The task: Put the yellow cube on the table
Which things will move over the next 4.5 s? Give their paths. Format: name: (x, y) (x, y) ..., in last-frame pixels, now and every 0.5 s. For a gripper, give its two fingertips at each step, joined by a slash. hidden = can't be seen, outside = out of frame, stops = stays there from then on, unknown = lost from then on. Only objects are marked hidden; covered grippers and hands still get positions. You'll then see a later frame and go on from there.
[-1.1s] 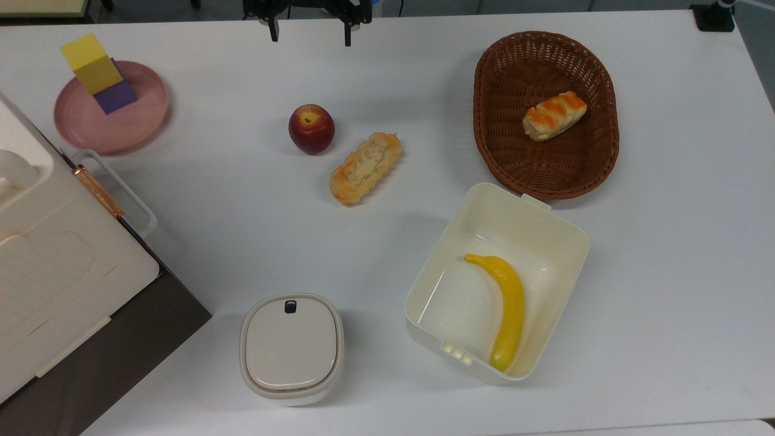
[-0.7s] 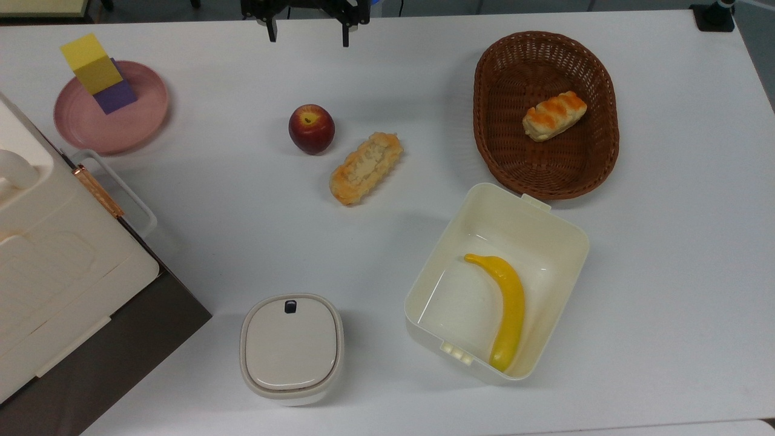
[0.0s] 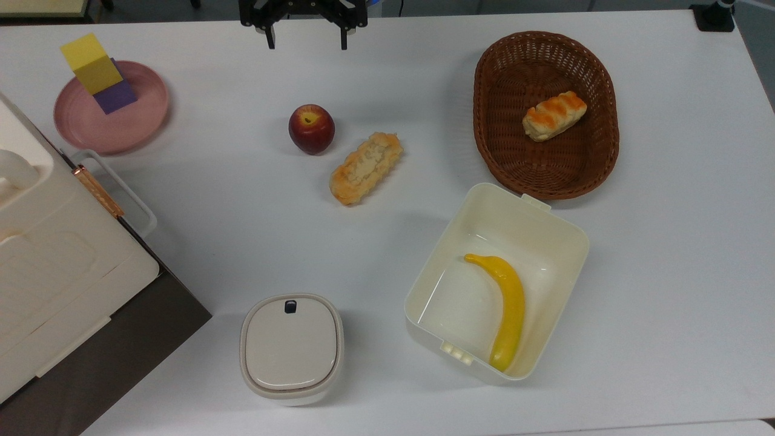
yellow cube: (91, 64) (91, 64) (91, 64) (91, 64) (91, 64) (91, 64) (93, 62) (120, 67) (210, 106) (258, 104)
gripper: (275, 42)/(341, 42) (271, 62)/(333, 61) (176, 50)/(240, 48) (80, 31)/(138, 12) (47, 51)/(100, 29) (59, 65)/(108, 41) (70, 61)/(100, 47) (97, 66)/(131, 55) (184, 103)/(226, 95) (192, 106)/(254, 98)

